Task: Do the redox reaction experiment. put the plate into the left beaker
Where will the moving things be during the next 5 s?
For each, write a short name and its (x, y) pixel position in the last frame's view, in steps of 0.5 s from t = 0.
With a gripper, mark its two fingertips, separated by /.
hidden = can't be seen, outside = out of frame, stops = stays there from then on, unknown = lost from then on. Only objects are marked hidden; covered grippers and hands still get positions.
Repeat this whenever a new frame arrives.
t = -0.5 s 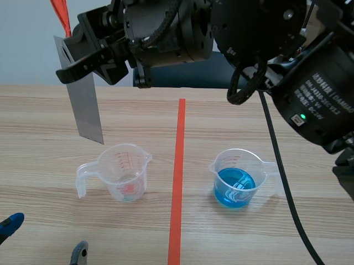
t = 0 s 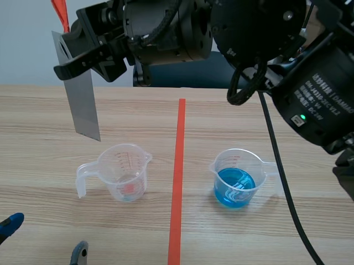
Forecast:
metal plate with red loop: (78, 87) (79, 86) (81, 86) (91, 100) (111, 121) (124, 134) (128, 140) (126, 146) (123, 146) (129, 162) (129, 159)
robot's right gripper: (70, 47)/(71, 46) (70, 46)/(71, 46) (73, 47)/(74, 47) (83, 69)/(84, 68) (108, 92)/(109, 91) (123, 103)/(124, 103) (127, 114)/(128, 114) (125, 122)/(125, 122) (123, 122)/(123, 122) (128, 139)/(129, 139) (110, 149)/(142, 124)

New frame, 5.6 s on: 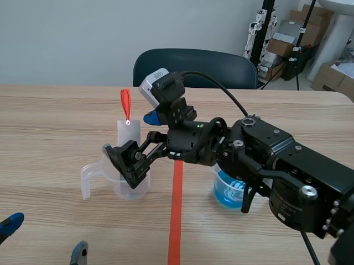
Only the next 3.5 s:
robot's right gripper: (111, 147)/(148, 120) (107, 139)/(146, 113) stops

